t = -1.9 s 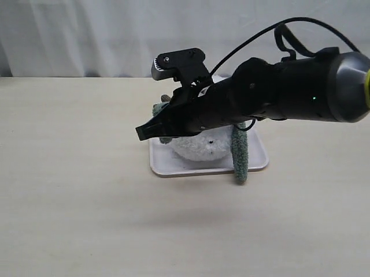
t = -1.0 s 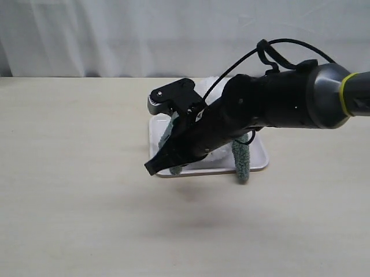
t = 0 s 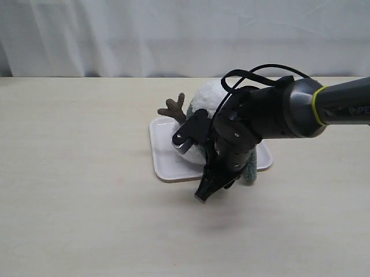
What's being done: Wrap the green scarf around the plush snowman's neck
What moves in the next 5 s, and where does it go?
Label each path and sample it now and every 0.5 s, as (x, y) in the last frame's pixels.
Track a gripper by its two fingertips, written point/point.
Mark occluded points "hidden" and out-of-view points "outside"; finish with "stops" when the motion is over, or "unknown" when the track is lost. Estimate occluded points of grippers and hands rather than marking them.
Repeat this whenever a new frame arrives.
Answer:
robot's right gripper: (216, 179)/(224, 169) (198, 163)/(213, 146) (175, 104)/(177, 102) (188, 119)/(190, 117) (187, 99)/(189, 98) (188, 110)/(189, 109) (185, 82)/(187, 80) (239, 96)/(243, 95) (244, 153)/(273, 146) (228, 162)/(253, 154) (238, 154)/(240, 153)

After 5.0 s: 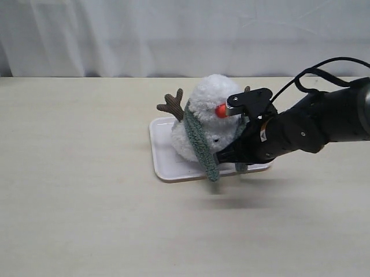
robot's right gripper: (238, 154)/(240, 153) (235, 156)/(238, 156) (227, 151)/(229, 152) (226, 159)/(228, 160) (216, 158)/(239, 163) (238, 147)/(260, 146) (281, 121)/(284, 121) (361, 128)/(364, 128) outside stops

